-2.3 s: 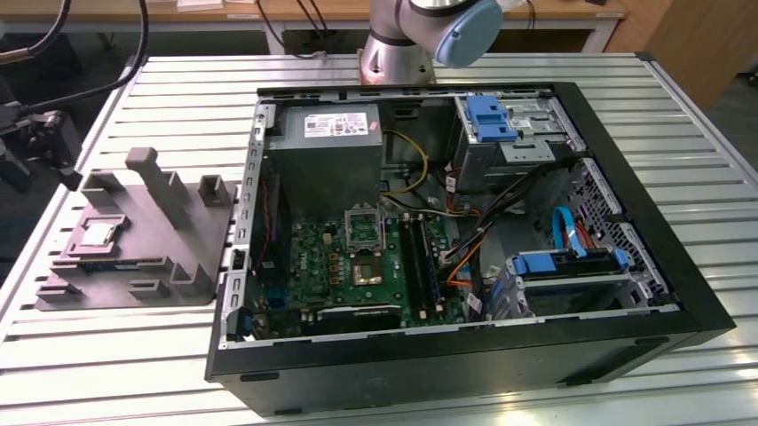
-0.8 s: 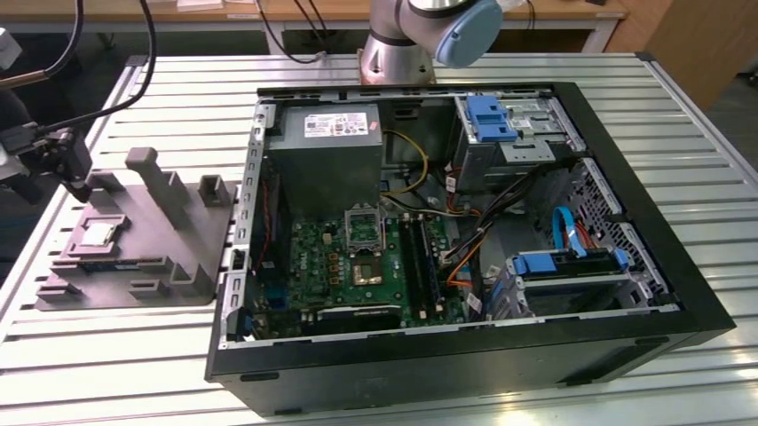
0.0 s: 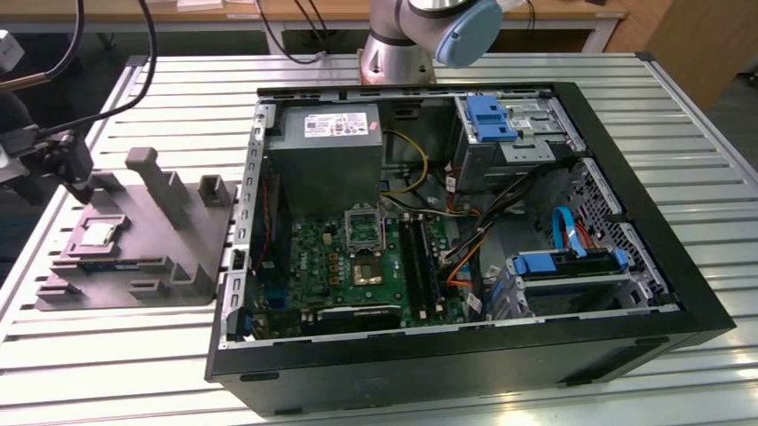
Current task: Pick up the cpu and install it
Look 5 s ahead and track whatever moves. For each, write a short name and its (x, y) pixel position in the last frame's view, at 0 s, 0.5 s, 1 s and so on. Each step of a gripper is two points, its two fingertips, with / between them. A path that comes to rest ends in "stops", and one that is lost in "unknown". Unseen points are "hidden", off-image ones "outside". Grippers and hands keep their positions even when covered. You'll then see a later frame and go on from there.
gripper: (93, 210)/(51, 213) (97, 213)/(56, 216) (100, 217)/(60, 220) (104, 221)/(64, 224) (107, 225)/(68, 227) (110, 227)/(71, 230) (112, 229)/(74, 232) (115, 232)/(77, 235) (117, 235)/(80, 237) stops

